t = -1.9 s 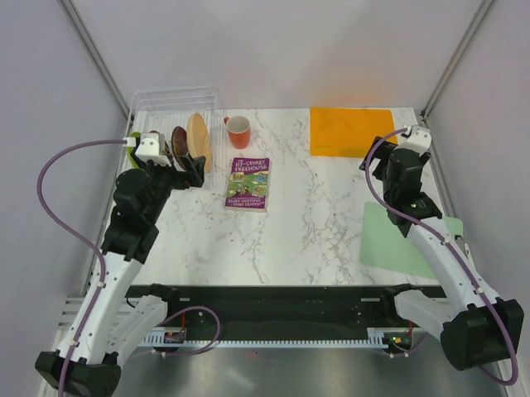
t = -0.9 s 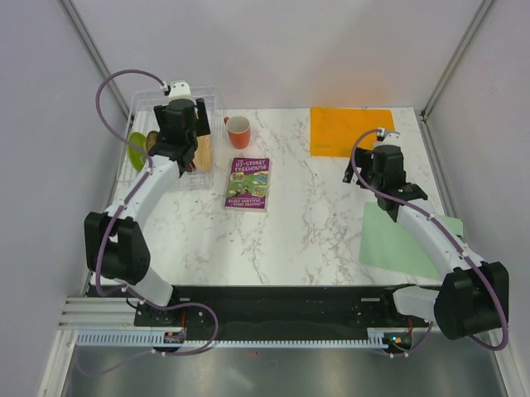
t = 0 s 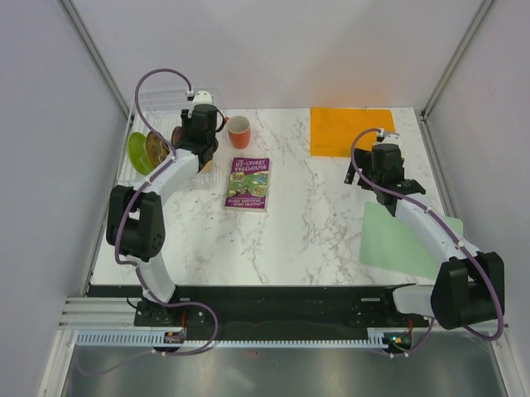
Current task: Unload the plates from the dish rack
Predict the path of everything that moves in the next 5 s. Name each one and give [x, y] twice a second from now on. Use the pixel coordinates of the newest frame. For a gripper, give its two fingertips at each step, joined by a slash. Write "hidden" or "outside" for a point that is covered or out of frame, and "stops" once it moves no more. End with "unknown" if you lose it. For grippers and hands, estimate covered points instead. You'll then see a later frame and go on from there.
large pale orange plate: [200, 143] [198, 132] [204, 124] [246, 134] [280, 161] [296, 173] [314, 185] [322, 192] stops
robot's left gripper: [185, 131]/[192, 130] [185, 133]/[185, 133] [187, 115]/[187, 115] [207, 113]/[207, 113] [258, 160]/[258, 160] [267, 162]/[267, 162] [225, 168]/[251, 164] [180, 155]/[210, 148] [160, 146]/[189, 137] [163, 142]/[188, 136] [171, 146]/[181, 144]
robot's right gripper: [350, 174]/[377, 179] [350, 176]/[377, 182] [350, 177]/[377, 182] [342, 165]/[368, 171] [324, 162]/[344, 167] [318, 173]/[318, 173] [345, 185]/[345, 185] [342, 193]/[348, 196] [359, 189]/[377, 197] [366, 180]/[387, 188] [363, 183]/[383, 191]

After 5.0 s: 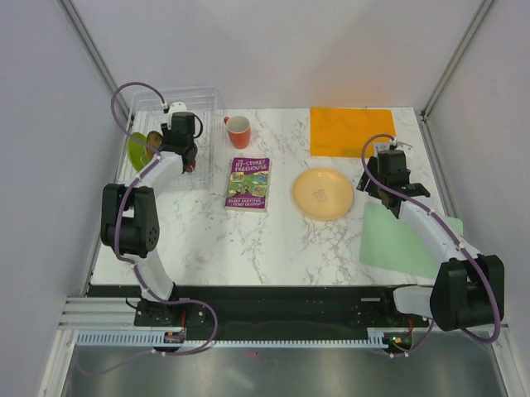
red floral plate: [183, 149] [183, 149] hidden hidden [235, 149] [268, 168] [284, 175] [309, 175] [324, 188] [321, 191] [321, 194]
robot's left gripper: [172, 146]/[180, 144] [174, 145]/[174, 145] [174, 139]/[174, 139] [168, 122]/[168, 122] [216, 144]/[216, 144] [249, 164]/[249, 164] [261, 171]/[261, 171] [243, 176]/[258, 172] [191, 171]/[214, 167] [175, 172]/[202, 167] [169, 176]/[198, 169]
robot's right gripper: [363, 183]/[383, 191] [362, 184]/[382, 191] [361, 185]/[381, 193] [364, 183]/[385, 190] [323, 170]/[342, 172] [302, 171]/[316, 173] [296, 175]/[300, 175] [322, 176]/[322, 176] [348, 188]/[348, 188] [336, 191]/[338, 193] [341, 187]/[354, 193]

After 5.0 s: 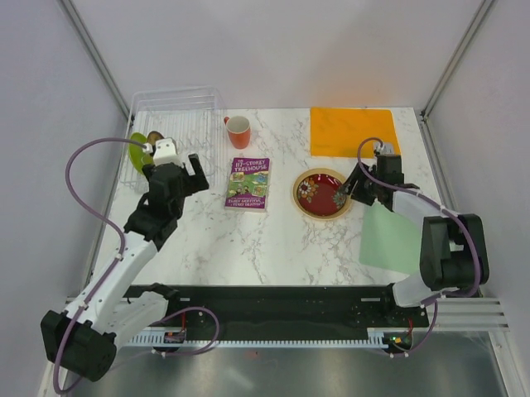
yellow plate with brown rim: [158, 152] [158, 152] [158, 152] [158, 152] [158, 152] hidden hidden hidden [277, 180] [290, 183] [331, 183]
robot's left gripper: [171, 176]/[199, 169] [134, 148]/[161, 137] [142, 151]/[161, 145] [144, 150]/[155, 146] [149, 151]/[149, 151] [143, 141]/[143, 141] [152, 131]/[152, 131] [227, 173]/[227, 173] [258, 180]/[258, 180] [256, 187]/[267, 184] [209, 187]/[228, 183]
robot's right gripper: [339, 189]/[351, 196] [358, 168]/[374, 174] [355, 179]/[371, 184] [354, 180]/[370, 185] [354, 180]/[369, 185] [353, 181]/[368, 186] [348, 178]/[363, 182] [308, 176]/[321, 177] [296, 176]/[306, 178] [304, 179]/[304, 179] [347, 180]/[347, 180]

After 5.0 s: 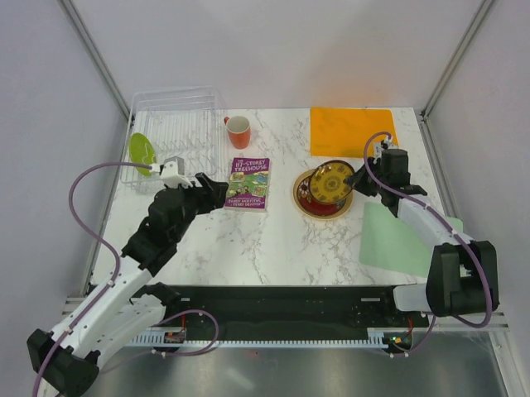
yellow plate with brown rim: [332, 183] [324, 193] [322, 196] stops
robot's left gripper: [206, 187]/[226, 183] [185, 193]/[206, 187] [185, 196]/[207, 190] [173, 190]/[201, 183] [127, 155]/[154, 144] [126, 151]/[147, 141] [128, 158]/[148, 148] [119, 157]/[138, 147] [122, 154]/[132, 149] [129, 148]/[132, 147] [128, 144]/[130, 143]
robot's right gripper: [347, 181]/[347, 181] [339, 193]/[339, 193] [330, 190]/[342, 197] [348, 178]/[363, 183] [349, 178]/[365, 183] [347, 180]/[362, 185] [344, 185]/[359, 191] [343, 187]/[358, 192] [341, 189]/[355, 195] stops

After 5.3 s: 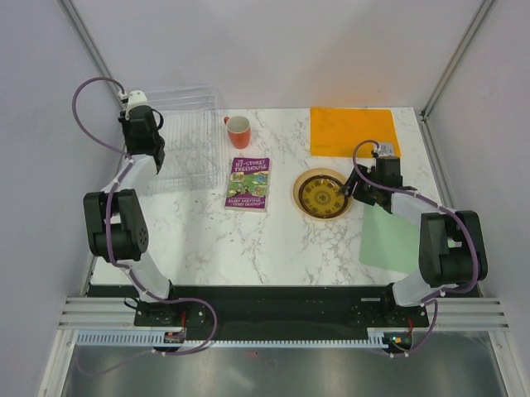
lime green plate: hidden [156, 117] [233, 156] [276, 179] [308, 172] [331, 191] [324, 195] stops
robot's left gripper: [125, 130]/[126, 130] [141, 120]/[143, 120] [235, 175]/[236, 175] [258, 177]/[259, 177] [239, 186]/[252, 184] [215, 189]/[231, 187] [210, 194]/[227, 193] [210, 195]/[227, 193] [202, 196]/[228, 193] [185, 187]/[214, 187] [176, 174]/[206, 174]
robot's right gripper: [340, 190]/[354, 196] [343, 177]/[357, 182] [306, 179]/[318, 180] [286, 183]/[296, 184] [323, 176]/[323, 176] [345, 197]/[345, 197] [333, 196]/[340, 201] [335, 190]/[349, 196] [352, 180]/[372, 185] [353, 178]/[376, 179] [367, 163]/[399, 168]

